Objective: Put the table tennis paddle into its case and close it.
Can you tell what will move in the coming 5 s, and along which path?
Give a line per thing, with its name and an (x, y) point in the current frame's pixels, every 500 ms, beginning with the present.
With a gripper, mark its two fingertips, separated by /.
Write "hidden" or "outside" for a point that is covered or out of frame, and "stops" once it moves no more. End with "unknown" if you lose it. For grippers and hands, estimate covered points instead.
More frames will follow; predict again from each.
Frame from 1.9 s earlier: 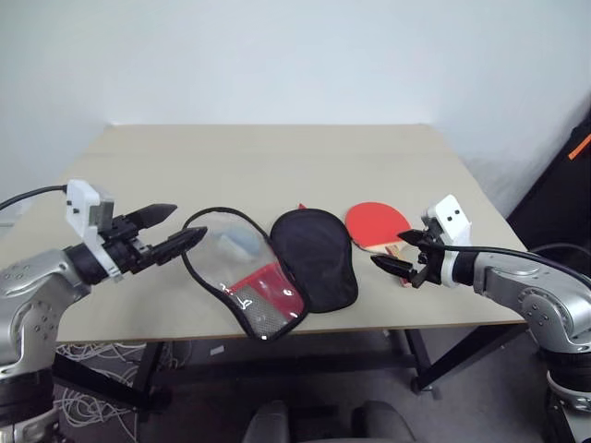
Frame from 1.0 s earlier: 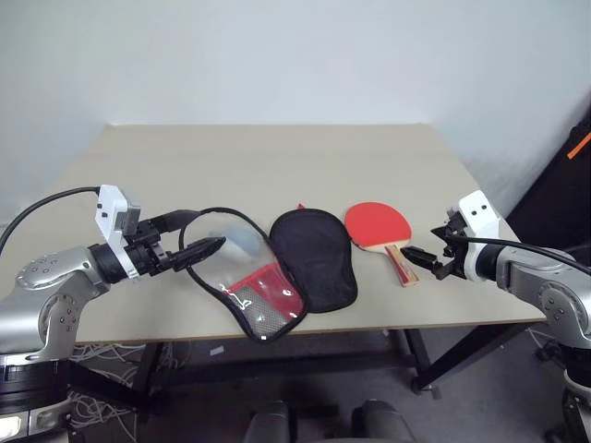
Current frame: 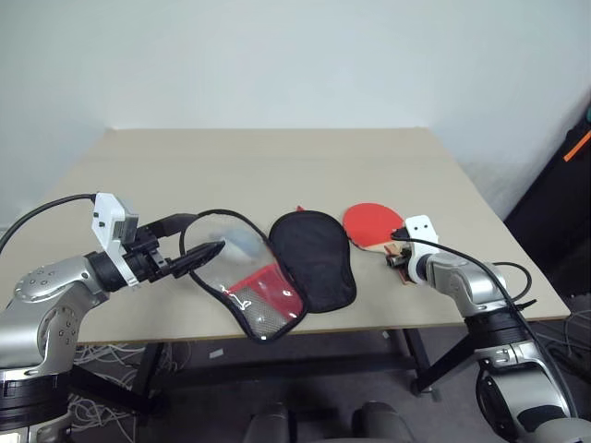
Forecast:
red table tennis paddle: (380, 234) (325, 217) (309, 236) (308, 241) (307, 240) (307, 242) stops
red and black paddle case: (269, 269) (265, 270) (264, 270) (264, 270) (264, 270) (265, 269) (267, 268) (267, 268) (280, 260) (303, 257) (314, 258)
left gripper: (199, 216)/(225, 243) (204, 214)/(230, 242) (205, 216)/(231, 243) (205, 216)/(231, 243) (206, 216)/(232, 243) (206, 218)/(232, 244) (197, 216)/(223, 242) (149, 249)/(163, 259) (198, 256)/(204, 260) (285, 248)/(291, 252) (304, 266)/(311, 270)
right gripper: (387, 258)/(399, 250) (345, 249)/(355, 243) (328, 267)/(338, 260) (322, 268)/(333, 262) (318, 264)/(330, 257) (307, 260)/(327, 250) (313, 247)/(342, 236) (378, 229)/(407, 216) (392, 217)/(421, 202) (393, 204)/(422, 191) (391, 204)/(421, 192)

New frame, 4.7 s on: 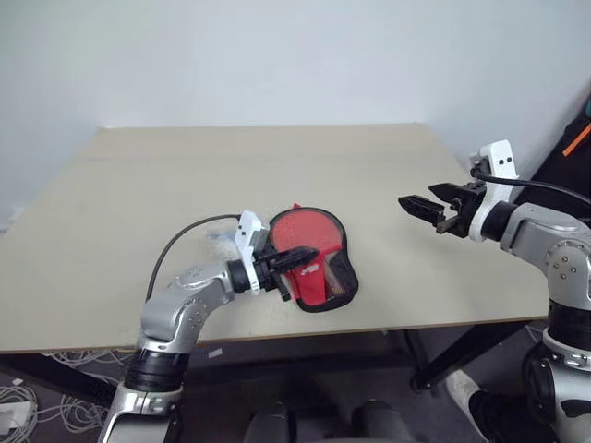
red table tennis paddle: (310, 244) (310, 244) (310, 244) (310, 244) (310, 244) (310, 244) (319, 245) (340, 270) (341, 285) (338, 287) (336, 288)
red and black paddle case: (313, 258) (315, 258) (316, 258) (316, 258) (318, 258) (318, 258) (321, 259) (352, 287) (343, 305) (340, 310) (338, 310)
blue and white plush keychain: (236, 245) (240, 244) (241, 244) (241, 244) (241, 244) (241, 244) (248, 244) (273, 251) stops
left gripper: (313, 247)/(319, 251) (298, 279)/(305, 283) (304, 298)/(309, 302) (308, 285)/(315, 288) (317, 273)/(321, 277) (313, 281)/(319, 284) (310, 287)/(316, 291) (344, 320)/(351, 326) (329, 339)/(335, 345) (314, 331)/(325, 344) (280, 290)/(302, 312)
right gripper: (398, 199)/(428, 187) (386, 206)/(416, 196) (379, 213)/(408, 204) (374, 211)/(404, 204) (368, 209)/(398, 202) (363, 207)/(393, 200) (361, 204)/(392, 197) (358, 204)/(389, 197) (356, 205)/(387, 197) (351, 213)/(381, 204) (345, 227)/(368, 219)

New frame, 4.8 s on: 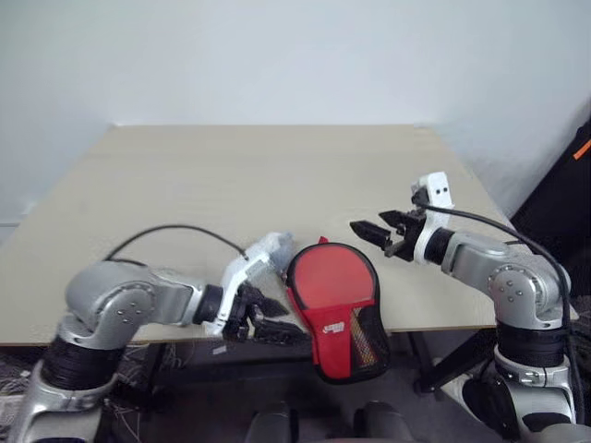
blue and white plush keychain: (273, 252) (273, 252) (273, 252) (275, 255) (276, 258) (270, 254) (268, 242) (287, 223) (320, 206) (348, 225) (344, 246)
left gripper: (290, 313)/(310, 338) (266, 256)/(289, 274) (253, 229)/(276, 240) (262, 238)/(284, 247) (267, 245)/(285, 251) (260, 243)/(275, 246) (259, 231)/(272, 234) (279, 212)/(291, 216) (314, 196)/(325, 200) (343, 214)/(354, 222) (346, 232)/(350, 253)
right gripper: (349, 223)/(378, 214) (339, 231)/(353, 226) (318, 250)/(324, 247) (306, 263)/(311, 260) (302, 267)/(308, 263) (302, 267)/(307, 263) (300, 267)/(306, 264) (301, 267)/(306, 264) (302, 267)/(307, 263) (293, 272)/(299, 268) (307, 277)/(312, 274)

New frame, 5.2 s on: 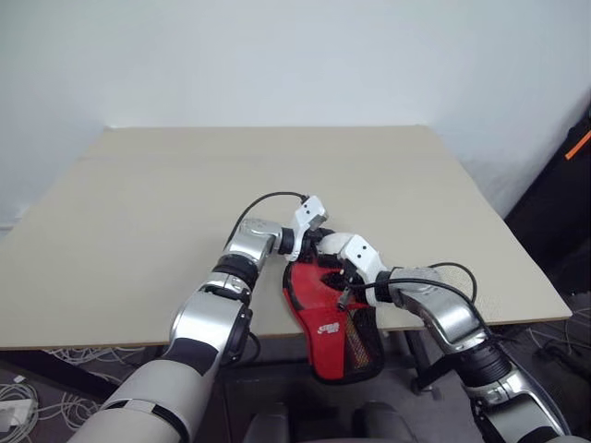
red table tennis paddle: (331, 290) (331, 290) (332, 290) (333, 290) (334, 290) (335, 289) (332, 290) (334, 290) (337, 293) (340, 296) (343, 300)
red and black paddle case: (333, 311) (333, 311) (334, 311) (335, 311) (336, 311) (337, 310) (335, 311) (336, 311) (338, 314) (339, 318) (340, 321)
blue and white plush keychain: (339, 251) (341, 254) (336, 255) (331, 256) (331, 251) (336, 236) (332, 235) (351, 233) (372, 247) (387, 265) (402, 282)
left gripper: (344, 236)/(343, 264) (344, 237)/(350, 263) (327, 242)/(332, 258) (309, 247)/(315, 254) (308, 254)/(313, 259) (320, 273)/(325, 278) (329, 269)/(333, 272) (332, 276)/(338, 281) (336, 279)/(341, 283) (338, 280)/(343, 284) (340, 281)/(345, 285)
right gripper: (319, 279)/(325, 275) (348, 262)/(352, 256) (337, 264)/(347, 248) (325, 266)/(343, 241) (325, 261)/(341, 239) (338, 238)/(346, 229) (333, 238)/(343, 229) (353, 235)/(361, 227) (374, 249)/(383, 240) (389, 268)/(399, 258) (404, 287)/(415, 276)

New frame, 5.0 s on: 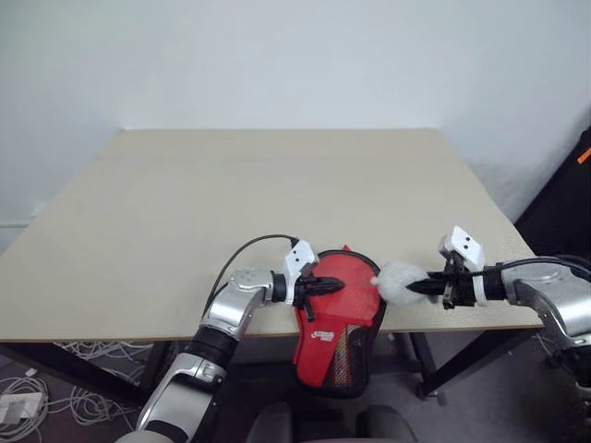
red table tennis paddle: (343, 300) (344, 300) (345, 300) (346, 301) (346, 302) (345, 306) (344, 307) (344, 309) (344, 312) stops
red and black paddle case: (340, 321) (341, 322) (342, 322) (343, 323) (344, 324) (340, 330) (339, 331) (339, 332) (337, 335) stops
blue and white plush keychain: (402, 282) (410, 273) (415, 288) (415, 317) (418, 359) (412, 387) (407, 399) (403, 409) (403, 406) (395, 430) (377, 431)
left gripper: (340, 281)/(345, 285) (343, 285)/(349, 290) (347, 287)/(352, 292) (349, 289)/(353, 293) (351, 290)/(355, 294) (350, 291)/(355, 295) stops
right gripper: (404, 287)/(415, 276) (413, 276)/(423, 268) (419, 291)/(429, 282) (419, 322)/(430, 310) (426, 365)/(436, 352) (420, 394)/(431, 380) (415, 408)/(426, 393) (412, 417)/(423, 402) (411, 414)/(422, 400) (405, 440)/(416, 425) (388, 440)/(398, 425)

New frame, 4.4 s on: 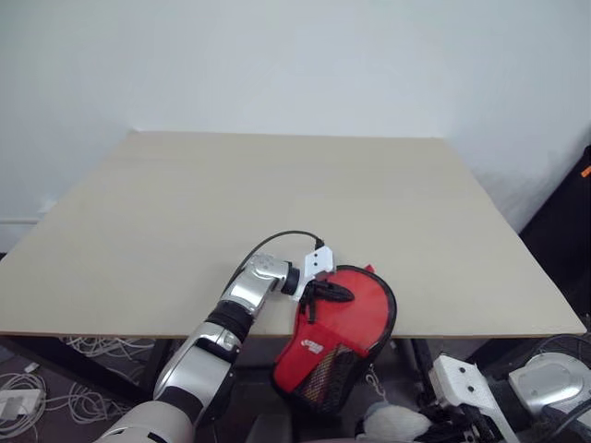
red table tennis paddle: (344, 316) (343, 316) (342, 316) (342, 317) (344, 317) (344, 317) (343, 317) (341, 317) (339, 315) (339, 314) (350, 273)
red and black paddle case: (336, 338) (335, 338) (334, 339) (334, 339) (335, 339) (336, 339) (334, 340) (332, 341) (331, 338) (331, 337) (343, 287)
blue and white plush keychain: (398, 430) (381, 431) (363, 431) (354, 433) (360, 436) (367, 440) (371, 438) (362, 434) hidden (351, 412) (361, 372)
left gripper: (350, 293)/(355, 298) (349, 295)/(354, 299) (349, 296)/(353, 300) (349, 297)/(353, 302) (351, 298)/(355, 302) (354, 296)/(359, 301) (355, 286)/(360, 292) (346, 270)/(354, 286) (318, 242)/(336, 264) (301, 237)/(324, 258) (294, 239)/(316, 260)
right gripper: (408, 440)/(419, 425) (391, 440)/(402, 425) (374, 440)/(384, 425) (365, 441)/(375, 425) (371, 441)/(382, 429) (376, 441)/(387, 432) (390, 441)/(390, 416) (373, 355)/(383, 325) (361, 293)/(384, 274) (368, 283)/(379, 276) (378, 253)/(387, 246)

